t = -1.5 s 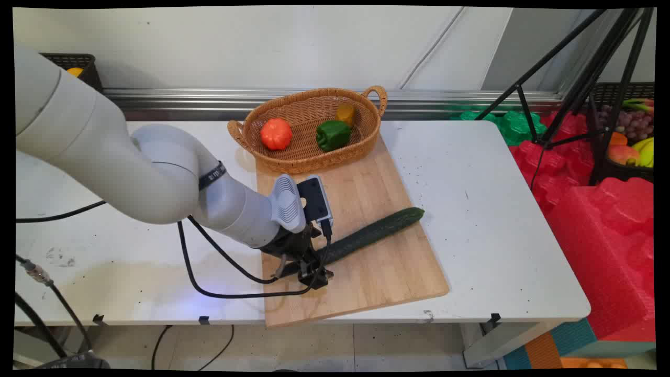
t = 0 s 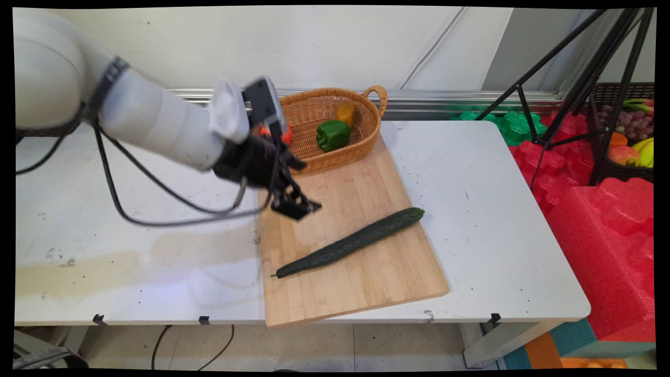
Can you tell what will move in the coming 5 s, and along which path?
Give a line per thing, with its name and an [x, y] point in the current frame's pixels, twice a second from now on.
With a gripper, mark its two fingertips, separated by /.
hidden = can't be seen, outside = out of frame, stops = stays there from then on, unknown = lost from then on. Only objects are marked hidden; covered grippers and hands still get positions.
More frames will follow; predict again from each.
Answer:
yellow-brown potato: [344, 115] [344, 115] [344, 115] [344, 115] [344, 115] [344, 115] [344, 115] [346, 113] [347, 95] [353, 80] [359, 104]
black robot gripper: [316, 208]/[303, 165] [316, 155]/[310, 130] [316, 102]/[317, 94] [330, 99]/[324, 91] [346, 104]/[331, 94] [357, 113]/[333, 102] [359, 120]/[331, 108] [356, 116]/[335, 108] [357, 98]/[338, 90] [363, 85]/[347, 76] [365, 113]/[353, 96]

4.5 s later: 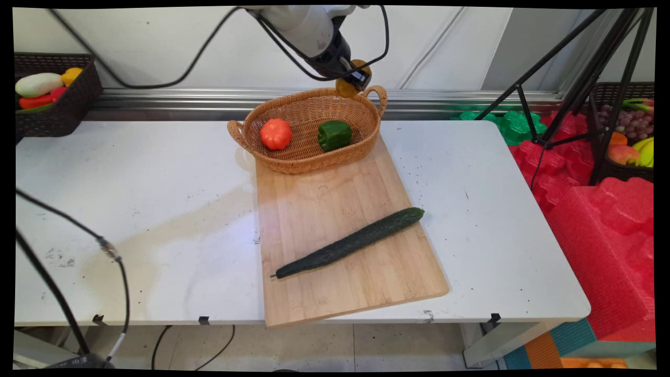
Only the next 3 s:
yellow-brown potato: [353, 79] [359, 102] [357, 133] [356, 156] [355, 175] [355, 189] [357, 193]
black robot gripper: [363, 83]/[347, 74] [365, 111]/[352, 95] [358, 146]/[351, 125] [356, 169]/[350, 146] [353, 188]/[349, 164] [354, 201]/[349, 178] [358, 210]/[349, 177]

